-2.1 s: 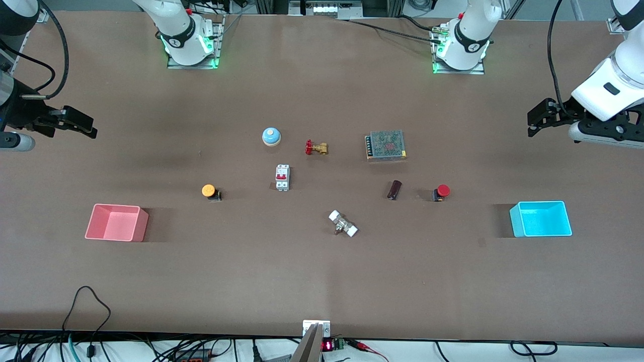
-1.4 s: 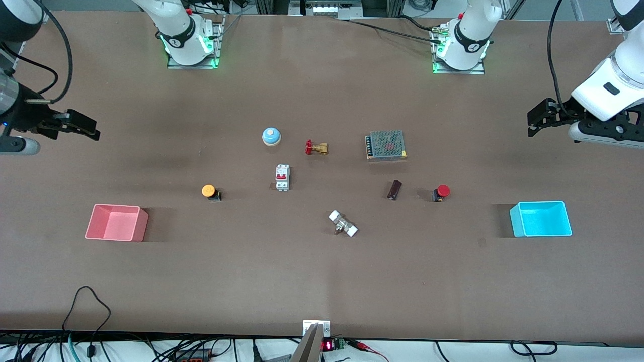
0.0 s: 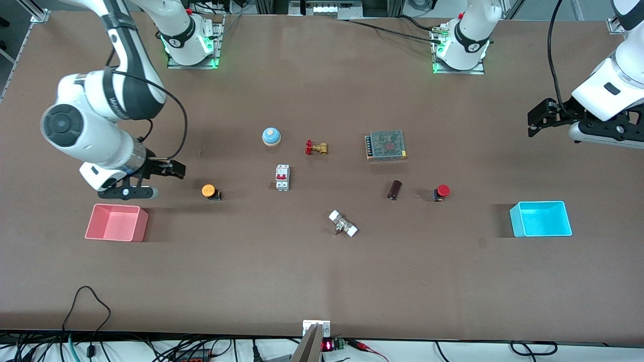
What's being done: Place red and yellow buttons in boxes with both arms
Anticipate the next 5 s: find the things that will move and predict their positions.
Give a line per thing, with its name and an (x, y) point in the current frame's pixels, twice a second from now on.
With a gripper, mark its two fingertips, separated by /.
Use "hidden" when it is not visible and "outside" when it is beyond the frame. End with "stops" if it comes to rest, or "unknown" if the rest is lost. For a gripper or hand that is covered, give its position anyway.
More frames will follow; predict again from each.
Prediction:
yellow push button: (211, 192) (211, 192) (211, 192) (211, 192) (211, 192) (211, 192) (211, 193) (196, 197) (152, 202) (108, 210) (97, 223)
robot's left gripper: (531, 134)/(573, 139) (531, 134)/(573, 139) (531, 134)/(573, 140) (532, 134)/(574, 140) (539, 136)/(581, 140) (540, 136)/(581, 141) (525, 138)/(565, 143) (475, 174)/(508, 178) (440, 196)/(469, 199) (430, 192)/(454, 194) (434, 193)/(444, 194)
robot's right gripper: (149, 176)/(180, 176) (178, 181)/(207, 181) (188, 189)/(215, 189) (194, 190)/(220, 190) (198, 191)/(222, 191) (205, 192)/(218, 192) (207, 192)/(217, 192) (199, 195)/(209, 195) (139, 202)/(150, 202) (106, 207)/(118, 208) (94, 220)/(105, 221)

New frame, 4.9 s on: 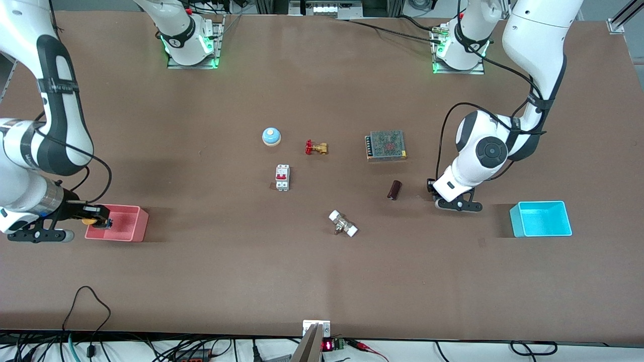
yellow push button: (95, 221) (106, 227) (111, 227) (115, 227) stops
red push button: (441, 192) (453, 196) (511, 204) (552, 212) (541, 219) (537, 218) stops
robot's left gripper: (433, 193)/(445, 194) (449, 197)/(460, 197) (520, 202)/(531, 203) (543, 215)/(554, 216) (535, 220)/(545, 220) (529, 218)/(540, 218) (530, 215)/(558, 215) (535, 195)/(571, 198) (538, 152)/(580, 154) (531, 123)/(570, 126) (530, 126)/(570, 129)
robot's right gripper: (93, 218)/(104, 219) (104, 225)/(115, 225) (111, 227)/(122, 227) (113, 225)/(123, 225) (111, 225)/(121, 225) (112, 225)/(123, 225) (111, 225)/(128, 225) (107, 226)/(129, 226) (83, 215)/(113, 214) (58, 176)/(95, 174) (63, 141)/(103, 137)

